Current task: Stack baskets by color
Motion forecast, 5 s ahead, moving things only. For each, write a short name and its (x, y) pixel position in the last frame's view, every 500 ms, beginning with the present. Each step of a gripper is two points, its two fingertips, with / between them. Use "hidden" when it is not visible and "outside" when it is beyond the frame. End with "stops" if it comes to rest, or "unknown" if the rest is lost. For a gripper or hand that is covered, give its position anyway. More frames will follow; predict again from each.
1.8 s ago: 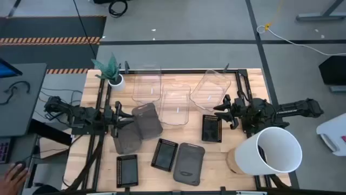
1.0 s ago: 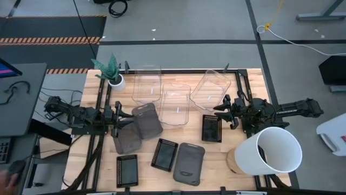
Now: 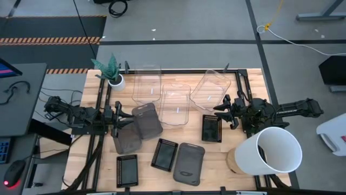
robot's right gripper: (214, 113)/(213, 108) (214, 113)/(213, 108) (217, 106)/(216, 101) (211, 105)/(212, 101) (204, 105)/(205, 101) (200, 97)/(202, 93) (201, 100)/(204, 95) (196, 105)/(200, 99) (199, 106)/(203, 99) (198, 110)/(202, 103) (200, 110)/(203, 105)

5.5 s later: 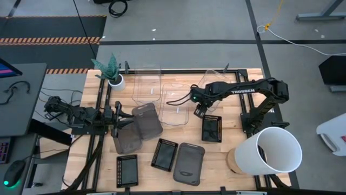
clear plastic container: (210, 90) (213, 90) (215, 90) (211, 82) (196, 78) (185, 84) (177, 93) (179, 99) (181, 102) (183, 104) (183, 105)
clear plastic container: (175, 104) (175, 104) (175, 104) (175, 104) (175, 104) (175, 104) (175, 104) (176, 105) (180, 105) (183, 106) (183, 106)
robot's right gripper: (200, 109)/(203, 104) (205, 111)/(206, 110) (207, 109)/(207, 109) (205, 103)/(205, 103) (191, 103)/(191, 103) (179, 109)/(179, 109) (178, 117)/(178, 117) (179, 124)/(179, 124) (182, 126)/(182, 126) (185, 126)/(185, 126) (185, 126)/(186, 122)

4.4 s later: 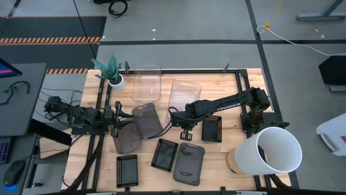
robot's right gripper: (184, 126)/(184, 126) (185, 127)/(186, 123) (178, 118)/(179, 111) (174, 114)/(174, 107) (172, 115)/(172, 108) (171, 114)/(171, 107) (161, 107)/(162, 100) (166, 106)/(167, 100) (182, 103)/(182, 96) (191, 110)/(192, 103) (199, 123)/(200, 118)

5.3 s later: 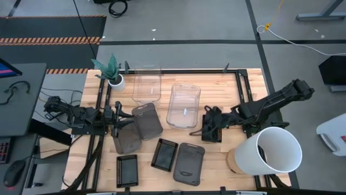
robot's left gripper: (134, 117)/(133, 121) (134, 117)/(133, 121) (133, 117)/(133, 120) (133, 116)/(132, 119) (137, 110)/(138, 113) (145, 102)/(146, 105) (146, 99)/(149, 102) (145, 99)/(147, 104) (145, 98)/(145, 102) (142, 100)/(143, 104) (142, 103)/(142, 103)
robot's right gripper: (201, 130)/(202, 124) (196, 140)/(197, 135) (192, 140)/(193, 134) (193, 135)/(194, 129) (199, 126)/(200, 120) (200, 122)/(201, 116) (201, 126)/(201, 120) (203, 129)/(203, 122) stops

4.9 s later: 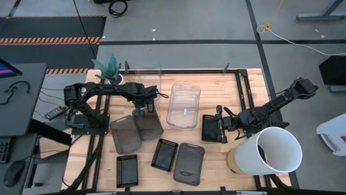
clear plastic container: (147, 84) (151, 74) (173, 87) (186, 95) (183, 101) (179, 105) stops
robot's left gripper: (142, 103)/(142, 103) (148, 96)/(148, 96) (170, 106)/(170, 106) (180, 120)/(180, 120) (178, 124)/(178, 124) (172, 125)/(172, 126) (172, 121)/(172, 126) (165, 119)/(165, 126) (156, 132)/(157, 137) (142, 145)/(143, 148) (135, 148)/(137, 153)
robot's right gripper: (204, 129)/(203, 123) (203, 126)/(203, 119) (208, 123)/(207, 116) (211, 122)/(211, 116) (211, 123)/(211, 117) (211, 123)/(211, 117) (211, 123)/(211, 117) (211, 124)/(211, 118) (209, 125)/(209, 119) stops

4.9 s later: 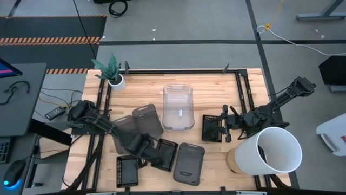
gray translucent lid: (126, 135) (126, 135) (126, 135) (125, 134) (123, 129) (130, 119) (138, 116) (144, 116) (143, 117) (145, 118) (146, 121)
robot's left gripper: (136, 149)/(137, 153) (137, 145)/(139, 151) (132, 149)/(135, 154) (131, 149)/(133, 152) (131, 148)/(131, 148) (139, 137)/(139, 137) (153, 131)/(153, 131) (150, 135)/(150, 135) (151, 134)/(151, 134) (151, 136)/(151, 136) (151, 137)/(151, 137)

